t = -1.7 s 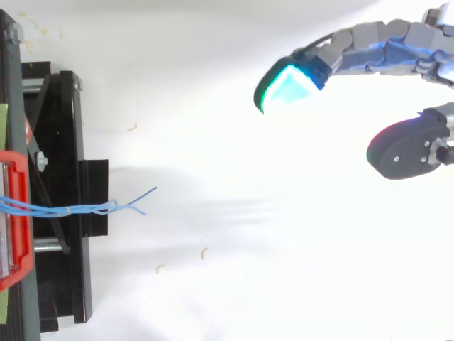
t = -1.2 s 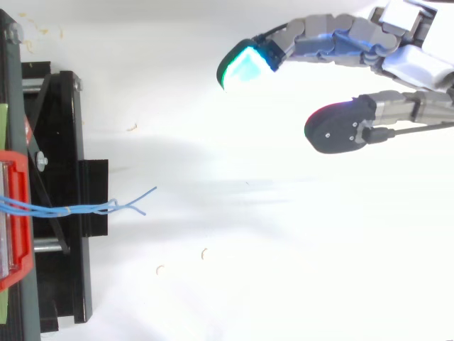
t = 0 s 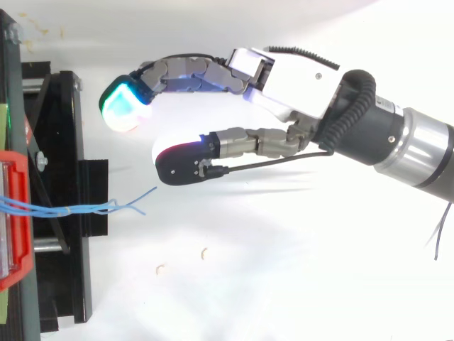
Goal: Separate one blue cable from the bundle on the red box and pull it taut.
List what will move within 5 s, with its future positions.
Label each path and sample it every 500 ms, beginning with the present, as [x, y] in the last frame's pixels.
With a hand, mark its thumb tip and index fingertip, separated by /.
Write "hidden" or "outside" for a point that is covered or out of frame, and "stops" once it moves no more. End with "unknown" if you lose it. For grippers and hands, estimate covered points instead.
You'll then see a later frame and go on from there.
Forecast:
long blue cable: [78, 209] [78, 211] [78, 213] [78, 219] [79, 229] [83, 220] [87, 212] [90, 207] [95, 206] [99, 206] [104, 207]
kinked blue cable: [72, 210] [72, 211] [71, 211] [71, 211] [72, 212] [74, 201] [76, 189] [77, 184] [77, 189] [77, 194] [77, 195]
blue cable with hooked tip: [60, 212] [61, 212] [61, 212] [63, 212] [66, 212] [67, 202] [67, 192] [67, 188] [67, 191] [67, 195] [68, 196]
robot hand: [155, 158]/[113, 126] [141, 186]/[97, 158] [128, 215]/[82, 190] [120, 235]/[75, 216] [121, 243]/[82, 234] [113, 230]/[80, 222] [105, 217]/[78, 210] [98, 210]/[78, 206] [94, 211]/[82, 211] [90, 213]/[85, 217] [93, 219]/[83, 217]

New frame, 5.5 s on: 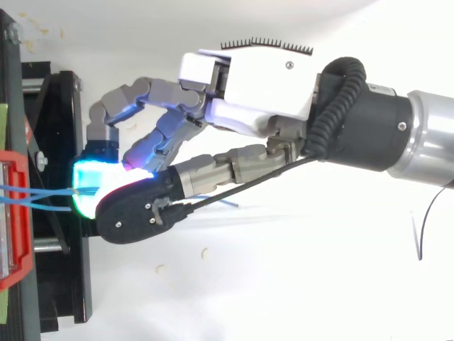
long blue cable: [117, 202] [105, 205] [104, 205] [104, 204] [106, 203] [106, 206] [109, 202] [111, 199] [107, 207] [104, 219] [101, 222]
blue cable with hooked tip: [70, 192] [69, 190] [69, 194] [69, 190] [69, 187] [70, 190] [70, 195] [68, 197] [66, 201] stops
robot hand: [97, 216]/[90, 214] [94, 222]/[85, 214] [89, 221]/[86, 217] [80, 214]/[84, 212] [70, 200]/[82, 206] [79, 229]/[83, 210] [72, 215]/[80, 210] [64, 210]/[78, 211] [72, 227]/[76, 213] [83, 242]/[75, 214] [88, 244]/[78, 215]

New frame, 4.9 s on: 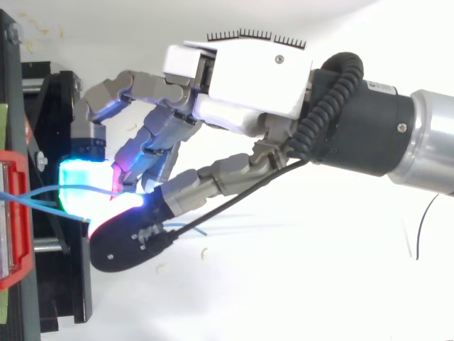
long blue cable: [104, 222] [92, 224] [83, 220] [89, 221] [103, 216] [115, 210] [116, 214] [113, 218] stops
kinked blue cable: [75, 187] [75, 188] [74, 188] [74, 186] [66, 200] [67, 207] [73, 205] [72, 209] [69, 206] [68, 206] [72, 206]
blue cable with hooked tip: [64, 204] [64, 202] [65, 200] [67, 196] [68, 208] [68, 226] [65, 238] [65, 245] stops
robot hand: [90, 246]/[78, 215] [78, 236]/[80, 215] [70, 216]/[83, 215] [77, 220]/[92, 216] [133, 225]/[143, 218] [193, 226]/[196, 218] [201, 224]/[200, 218] [195, 228]/[192, 222] [196, 228]/[192, 222] [196, 225]/[192, 222] [196, 223]/[192, 222]

